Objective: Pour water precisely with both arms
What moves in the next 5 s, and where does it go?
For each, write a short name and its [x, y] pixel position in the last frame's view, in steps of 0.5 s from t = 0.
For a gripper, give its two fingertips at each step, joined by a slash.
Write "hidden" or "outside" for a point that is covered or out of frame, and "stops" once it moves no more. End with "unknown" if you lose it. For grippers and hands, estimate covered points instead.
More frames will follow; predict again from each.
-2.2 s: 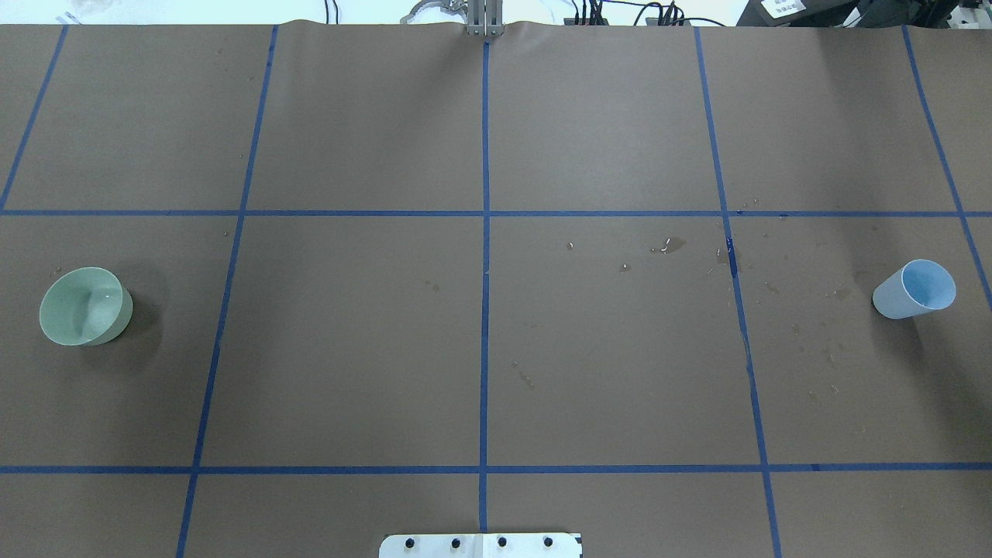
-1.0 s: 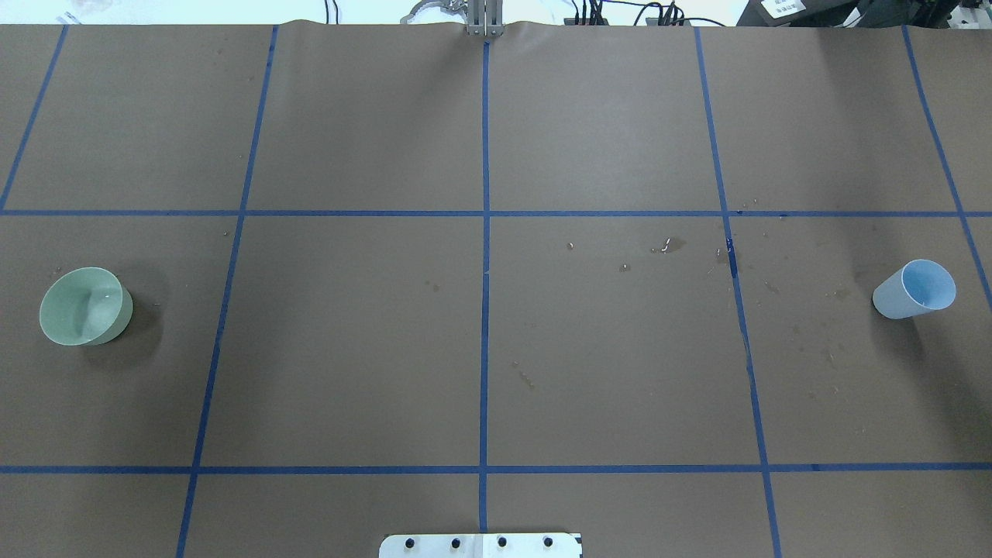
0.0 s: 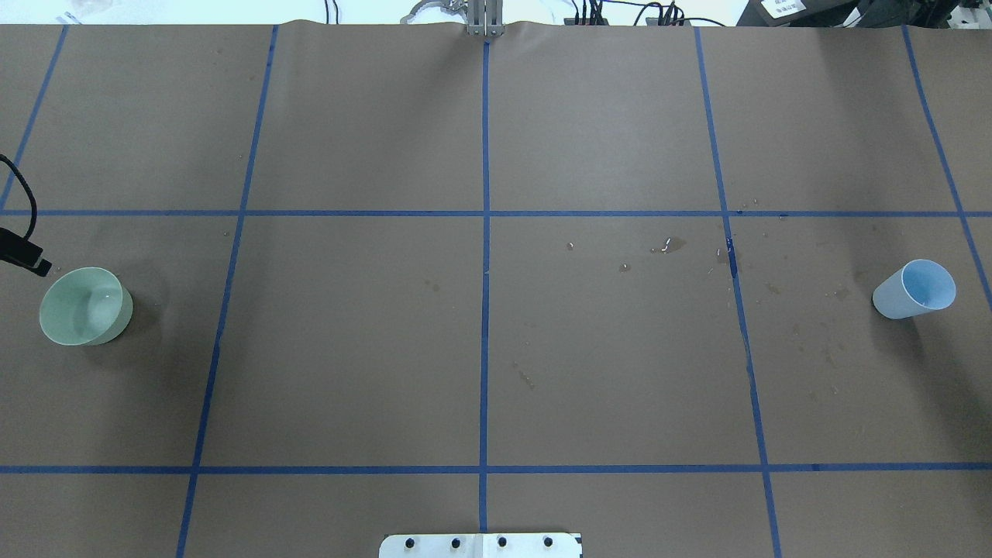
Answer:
pale green bowl: [87, 307] [87, 307] [90, 305] [156, 275] [264, 266] [443, 294] [504, 317] [497, 319] [484, 318] stops
robot's left gripper: outside/[42, 269] [28, 280]/[73, 293] [49, 293]/[74, 301] [91, 280]/[93, 280] [239, 263]/[240, 262] [409, 301]/[410, 301] [467, 323]/[469, 323] [456, 320]/[457, 320] [446, 322]/[448, 322] [447, 323]/[448, 323] [440, 321]/[459, 319]

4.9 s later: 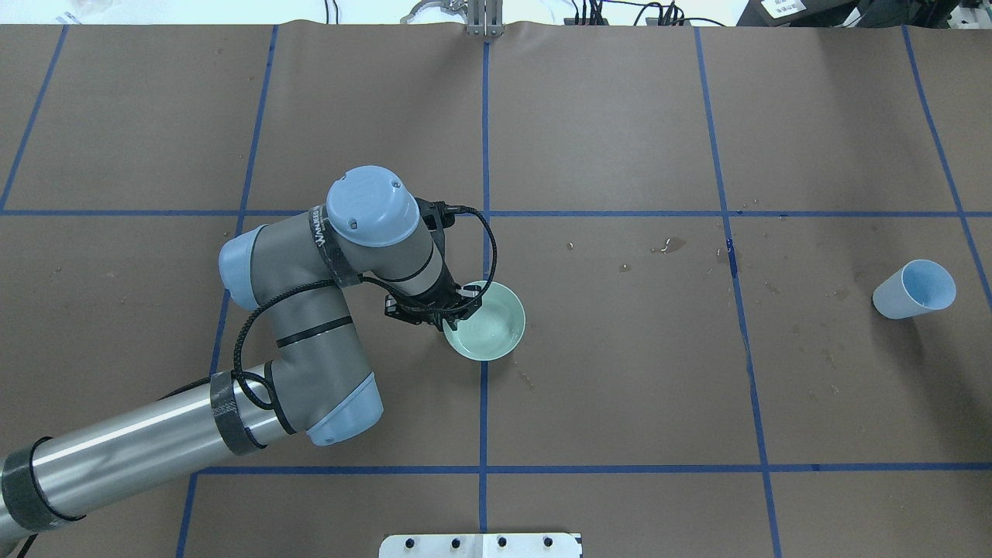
robot's left gripper: [443, 323]/[454, 322] [420, 291]/[472, 285] [401, 271]/[460, 260] [399, 269]/[458, 258] [400, 268]/[458, 257] [399, 268]/[458, 257] [386, 246]/[445, 234] [362, 223]/[421, 211] [359, 219]/[418, 207] stops
robot's right gripper: outside outside [957, 239]/outside [923, 271]/[962, 248] [947, 305]/[982, 280] [971, 330]/outside [965, 339]/outside [940, 338]/[971, 300] [921, 330]/[953, 295] [909, 327]/[941, 293] [902, 326]/[935, 292]

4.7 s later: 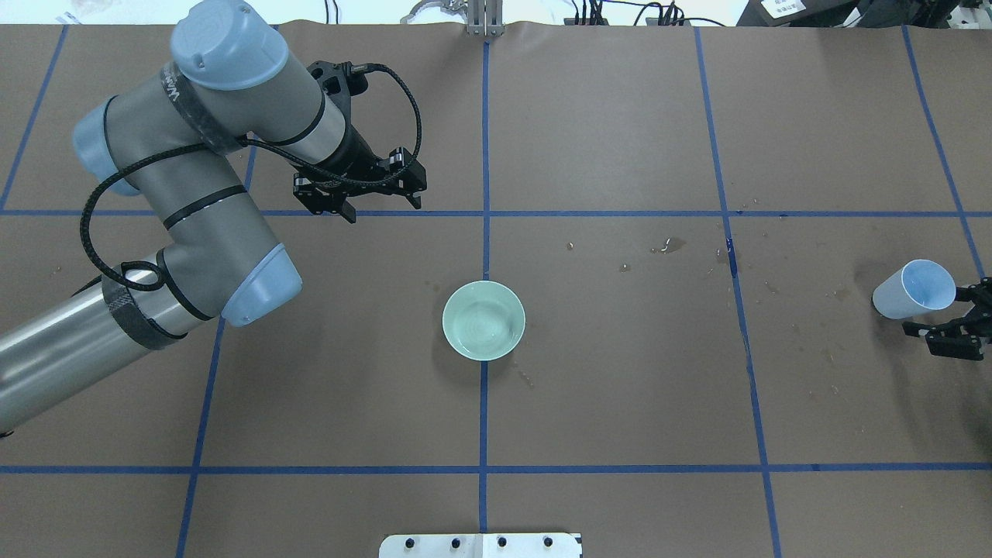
light blue cup: [915, 290] [915, 290] [915, 290] [915, 290] [914, 290] [914, 289] [913, 289] [911, 287] [898, 279] [863, 253] [806, 229]
robot's left gripper: [357, 216]/[416, 204] [357, 216]/[416, 204] [357, 216]/[416, 204] [356, 216]/[415, 204] [356, 216]/[415, 204] [356, 216]/[415, 204] [356, 215]/[415, 203] [355, 215]/[414, 202] [354, 212]/[413, 200] [341, 197]/[401, 184] [277, 186]/[338, 183]
robot's right gripper: [905, 327]/[937, 294] [900, 323]/[934, 290] [895, 322]/[929, 289] [889, 321]/[923, 288] [889, 316]/[924, 283] [888, 312]/[923, 280] [886, 312]/[921, 280] [884, 310]/[916, 281] [874, 300]/[900, 276] [838, 275]/[864, 250] [784, 244]/[813, 220]

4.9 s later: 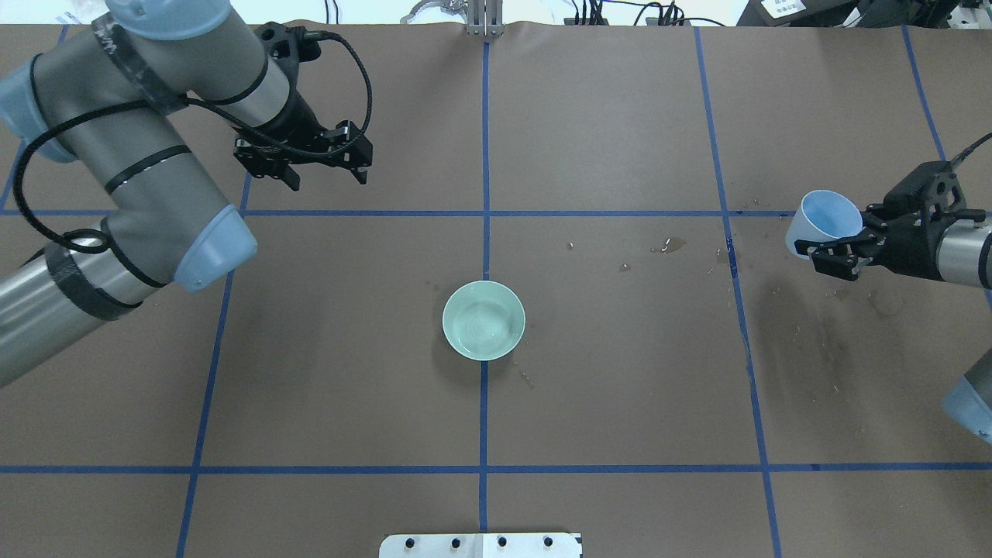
light blue cup: [823, 225] [751, 241] [686, 262] [623, 283] [563, 303] hidden hidden hidden [541, 296] [529, 300] [516, 304]
robot's left gripper: [301, 185]/[362, 179] [193, 193]/[254, 198] [130, 187]/[191, 200] [101, 189]/[160, 205] [67, 185]/[126, 203] [50, 178]/[108, 197] [34, 175]/[92, 196] [32, 178]/[89, 199] stops
robot's right gripper: [797, 247]/[825, 223] [728, 262]/[757, 236] [652, 297]/[682, 267] [588, 315]/[620, 283] [554, 325]/[585, 290] [533, 333]/[561, 296] [530, 332]/[552, 292] [537, 326]/[553, 283] [542, 323]/[553, 278] [542, 323]/[550, 278] [520, 329]/[534, 286]

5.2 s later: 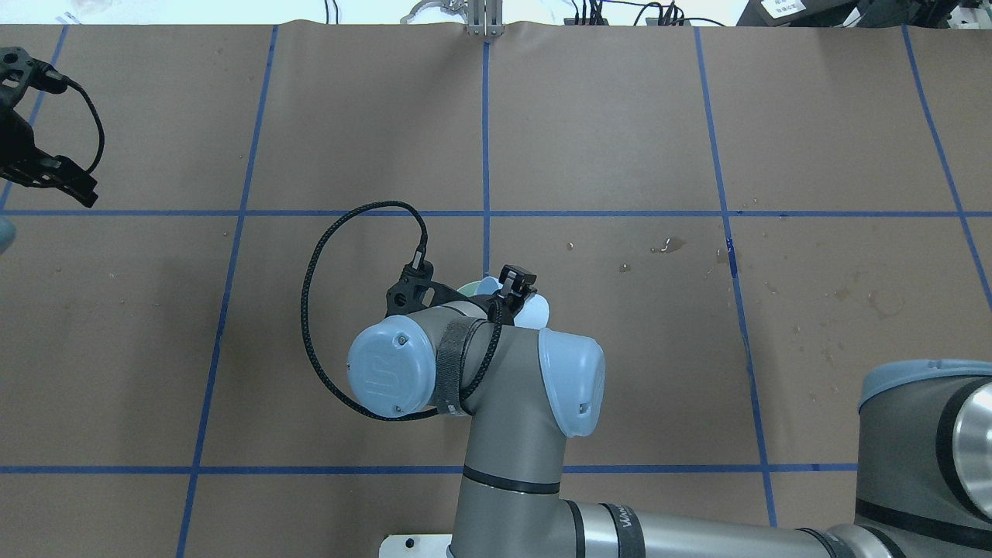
light blue cup: [511, 305] [572, 296] [632, 286] [704, 275] [800, 261] [856, 258] [885, 260] [894, 260] [899, 259] stops
robot's left gripper: [32, 181]/[90, 201] [37, 173]/[95, 193] [39, 168]/[97, 189] [39, 165]/[99, 184] stops
robot's right gripper: [510, 334]/[528, 293] [529, 330]/[560, 294] [589, 320]/[629, 293] [682, 296]/[723, 277] [782, 278]/[822, 263] [834, 275]/[872, 265] [857, 273]/[893, 264] [866, 272]/[901, 265] [868, 270]/[903, 263] stops

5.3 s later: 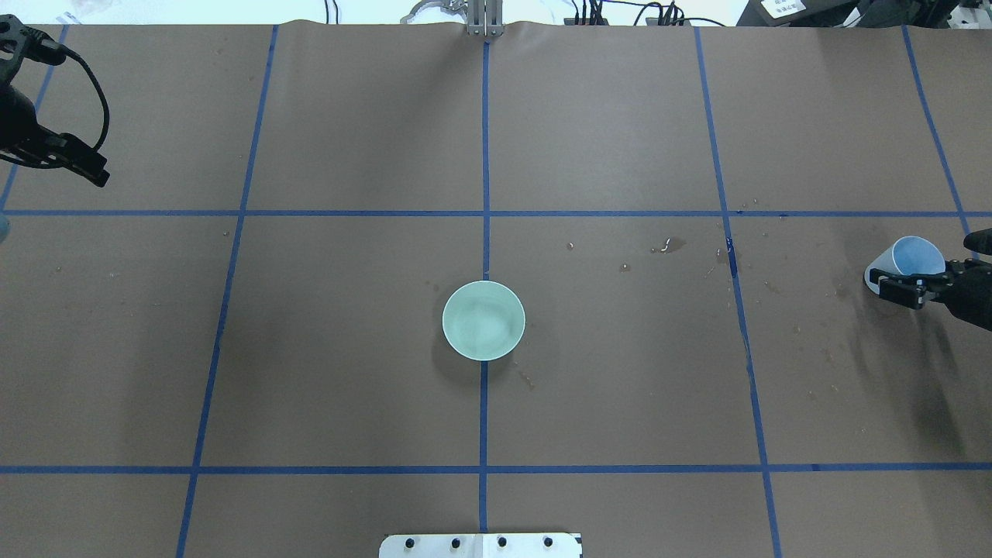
robot's left gripper: [42, 161]/[102, 180] [41, 162]/[101, 181] [41, 162]/[101, 181] [44, 160]/[105, 179] [123, 179]/[185, 187] [297, 247]/[358, 246] [400, 288]/[460, 285] [417, 307]/[469, 305] [428, 318]/[461, 317] [438, 322]/[456, 321] [444, 308]/[445, 308]
robot's right gripper: [872, 274]/[921, 263] [878, 279]/[927, 267] [903, 300]/[950, 287] [929, 321]/[975, 307] [979, 303]/outside outside outside outside outside stops

